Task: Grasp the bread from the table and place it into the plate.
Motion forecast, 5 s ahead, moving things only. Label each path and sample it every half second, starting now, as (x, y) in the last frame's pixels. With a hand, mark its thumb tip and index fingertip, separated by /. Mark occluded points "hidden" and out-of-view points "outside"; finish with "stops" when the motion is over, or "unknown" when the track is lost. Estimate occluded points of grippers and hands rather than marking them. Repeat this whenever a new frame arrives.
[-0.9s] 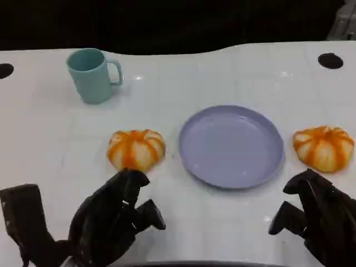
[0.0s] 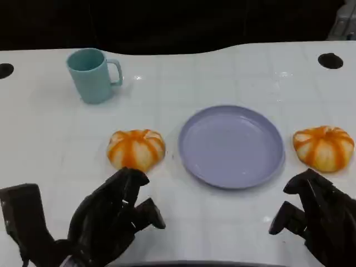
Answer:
orange striped bread roll: (136, 151) (136, 151) (136, 151) (136, 151) (136, 151) (136, 151) (137, 152) (138, 152) (145, 135) (183, 104) (216, 96)
left robot hand: (164, 226)/(148, 181) (161, 202)/(165, 162) (157, 191)/(165, 134) (153, 184)/(160, 133) (149, 177)/(156, 133) (145, 170)/(151, 132) (143, 170)/(150, 134) (141, 169)/(149, 136) (147, 155)/(154, 122) (183, 127)/(190, 94) (215, 119)/(223, 86)

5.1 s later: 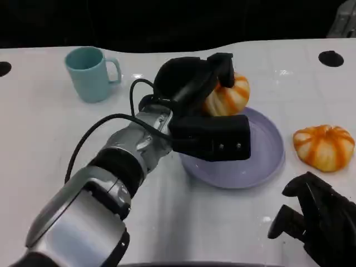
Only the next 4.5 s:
orange striped bread roll: (222, 95) (242, 122) (235, 137) (230, 149) (229, 154) stops
left robot hand: (220, 119)/(229, 86) (237, 141)/(253, 108) (232, 151)/(250, 113) (229, 146)/(248, 106) (225, 127)/(240, 98) (222, 108)/(229, 81) (207, 122)/(203, 84) (174, 177)/(156, 136) (163, 215)/(145, 174) (163, 220)/(144, 179)

